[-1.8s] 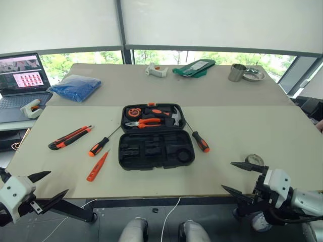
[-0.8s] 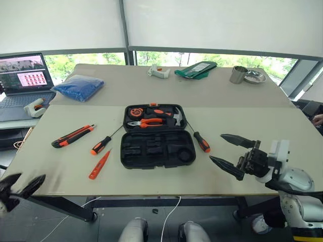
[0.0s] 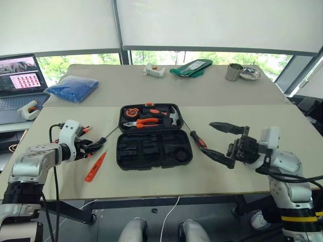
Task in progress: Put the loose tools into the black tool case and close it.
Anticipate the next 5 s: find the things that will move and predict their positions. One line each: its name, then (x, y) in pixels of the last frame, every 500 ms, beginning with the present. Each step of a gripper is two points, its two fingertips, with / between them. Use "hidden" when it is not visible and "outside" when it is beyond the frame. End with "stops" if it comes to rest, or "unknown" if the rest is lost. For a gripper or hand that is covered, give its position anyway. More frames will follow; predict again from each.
black and orange screwdriver: (101, 143) (96, 125) (144, 138) (148, 137) (151, 136) (149, 137) (149, 138) (148, 138) stops
black and orange screwdriver: (198, 138) (198, 138) (198, 138) (198, 138) (198, 138) (198, 138) (198, 138) (198, 138) (198, 138) (197, 137) (212, 123)
left gripper: (93, 142)/(103, 145) (92, 126)/(97, 129) (137, 134)/(139, 140) (142, 133)/(144, 139) (147, 131)/(150, 136) (150, 134)/(152, 138) (146, 125)/(150, 131) (135, 133)/(139, 148) (124, 143)/(129, 166) (124, 142)/(130, 166) (124, 134)/(133, 157)
right gripper: (209, 124)/(199, 147) (202, 117)/(194, 144) (204, 119)/(197, 141) (203, 124)/(197, 146) (200, 125)/(196, 147) (202, 126)/(197, 146) (220, 128)/(209, 143) (226, 132)/(212, 145) (218, 135)/(203, 145) (203, 140)/(195, 147) (217, 126)/(212, 129)

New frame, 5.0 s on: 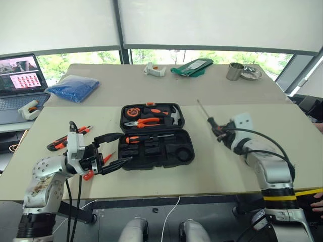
black and orange screwdriver: (212, 123) (163, 140) stops
orange voltage tester pen: (97, 167) (96, 168) (96, 168) (96, 168) (96, 168) (96, 168) (96, 168) (96, 168) (96, 168) (95, 167) (104, 150)
left gripper: (124, 134)/(133, 157) (98, 142)/(111, 161) (99, 143)/(112, 162) (100, 144)/(113, 164) (101, 144)/(113, 164) (99, 146)/(112, 164) (79, 153)/(95, 168) (54, 164)/(73, 174) (63, 167)/(81, 177) (88, 164)/(99, 171) (103, 147)/(107, 152)
right gripper: (217, 126)/(212, 129) (171, 133)/(172, 143) (171, 131)/(173, 143) (172, 129)/(174, 143) (166, 130)/(165, 138) (158, 135)/(159, 139) (170, 135)/(169, 144) (190, 135)/(188, 154) (197, 135)/(194, 160) (190, 130)/(187, 158) (197, 129)/(193, 156)

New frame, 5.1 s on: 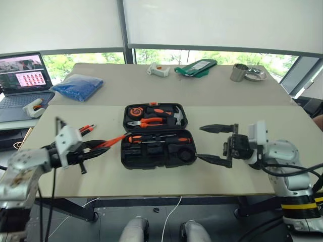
orange voltage tester pen: (107, 144) (135, 147) (140, 147) (139, 147) (139, 148) (140, 147) (138, 148) (137, 148) stops
left gripper: (107, 141)/(110, 147) (133, 144)/(135, 150) (138, 143)/(140, 150) (137, 134)/(138, 148) (136, 131)/(138, 146) (138, 146)/(139, 149) (137, 144)/(139, 148) (96, 148)/(106, 154) (8, 181)/(34, 178) (43, 138)/(64, 140) (63, 135)/(79, 139)
right gripper: (199, 128)/(195, 155) (201, 126)/(195, 151) (201, 131)/(195, 154) (201, 131)/(195, 154) (200, 132)/(195, 155) (201, 136)/(196, 159) (200, 136)/(194, 158) (198, 133)/(190, 155) (194, 133)/(185, 156) (194, 133)/(185, 155) (197, 132)/(188, 155)

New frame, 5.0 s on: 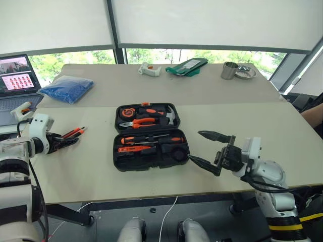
orange and black utility knife: (64, 140) (66, 142) (108, 138) (123, 145) (137, 153) (148, 158) (148, 159) (149, 160) (149, 161) (148, 161) (145, 161)
left gripper: (63, 135)/(79, 139) (66, 136)/(74, 140) (110, 132)/(113, 141) (122, 138)/(125, 149) (135, 145)/(137, 157) (145, 151)/(148, 162) (150, 154)/(152, 158) (150, 151)/(153, 157) (149, 148)/(152, 156) (142, 140)/(149, 159) (132, 155)/(137, 183)
right gripper: (197, 132)/(188, 155) (198, 131)/(190, 156) (192, 124)/(187, 153) (199, 129)/(194, 157) (207, 135)/(201, 161) (210, 138)/(204, 163) (208, 139)/(202, 164) (222, 143)/(213, 165) (239, 146)/(227, 166) (263, 155)/(246, 172) (283, 171)/(263, 182)

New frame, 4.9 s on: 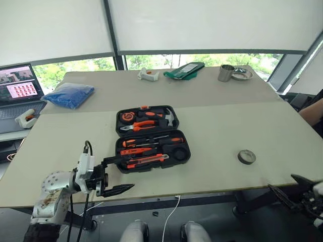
black tool case: (151, 140) (153, 140) (151, 140) (150, 140) (150, 140) (150, 140) (150, 140) (150, 140) (150, 140) (149, 142) (152, 151)
black and orange screwdriver: (142, 141) (144, 141) (143, 141) (142, 141) (142, 141) (142, 141) (142, 141) (142, 141) (142, 141) (139, 143) (141, 152)
black and orange screwdriver: (163, 142) (166, 142) (164, 142) (163, 142) (163, 142) (163, 142) (163, 142) (163, 142) (163, 142) (161, 145) (165, 154)
orange voltage tester pen: (137, 151) (139, 151) (137, 151) (136, 151) (136, 151) (136, 151) (136, 151) (136, 151) (136, 151) (134, 154) (136, 164)
orange and black utility knife: (145, 161) (147, 162) (145, 162) (144, 162) (144, 162) (144, 162) (144, 162) (144, 162) (144, 162) (142, 166) (145, 176)
roll of black tape: (247, 157) (250, 160) (244, 159) (217, 155) (183, 148) (181, 150) (179, 153) (180, 153) (179, 154) (178, 158) (183, 168)
left gripper: (130, 157)/(135, 185) (137, 148)/(143, 175) (140, 151)/(147, 178) (137, 154)/(143, 179) (129, 155)/(135, 179) (127, 153)/(135, 178) (125, 151)/(133, 176) (111, 146)/(119, 163) (92, 138)/(94, 139) (107, 137)/(109, 140) (116, 146)/(118, 149)
right gripper: (291, 174)/(268, 185) (252, 157)/(241, 172) (243, 157)/(237, 166) (215, 154)/(211, 159) (181, 148)/(177, 154) (180, 149)/(177, 156) (178, 150)/(175, 159) (183, 140)/(180, 153) (194, 128)/(190, 133) (185, 133)/(184, 136) (187, 144)/(187, 146)

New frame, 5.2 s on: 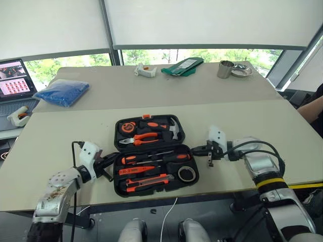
black tool case: (154, 156) (153, 155) (156, 154) (153, 154) (153, 154) (153, 154) (153, 153) (154, 136) (161, 157) (165, 166) (164, 166)
black and orange screwdriver: (143, 157) (143, 156) (146, 155) (143, 155) (143, 155) (143, 155) (144, 154) (145, 147) hidden hidden hidden
black and orange screwdriver: (168, 159) (167, 158) (170, 158) (167, 158) (167, 158) (167, 158) (167, 157) (169, 150) hidden hidden hidden
orange voltage tester pen: (138, 169) (137, 168) (140, 167) (137, 167) (137, 167) (137, 167) (138, 165) (139, 160) hidden hidden hidden
orange and black utility knife: (147, 183) (146, 181) (148, 180) (145, 180) (145, 180) (145, 180) (146, 178) (148, 172) hidden hidden hidden
roll of black tape: (187, 174) (185, 173) (187, 174) (185, 173) (185, 173) (185, 173) (185, 173) (187, 166) hidden hidden hidden
left gripper: (118, 152)/(120, 155) (116, 150)/(118, 151) (120, 148)/(122, 150) (93, 145)/(105, 152) (115, 134)/(116, 137) (122, 134)/(123, 137) (120, 135)/(121, 138) (114, 126)/(116, 129) (111, 141)/(119, 156) (101, 140)/(114, 155) (123, 140)/(125, 141)
right gripper: (191, 149)/(190, 152) (184, 140)/(184, 142) (186, 143)/(186, 146) (209, 137)/(203, 146) (184, 129)/(183, 132) (179, 131)/(178, 135) (180, 130)/(180, 133) (189, 120)/(188, 123) (201, 131)/(198, 145) (222, 149)/(218, 159) (195, 187)/(195, 189)

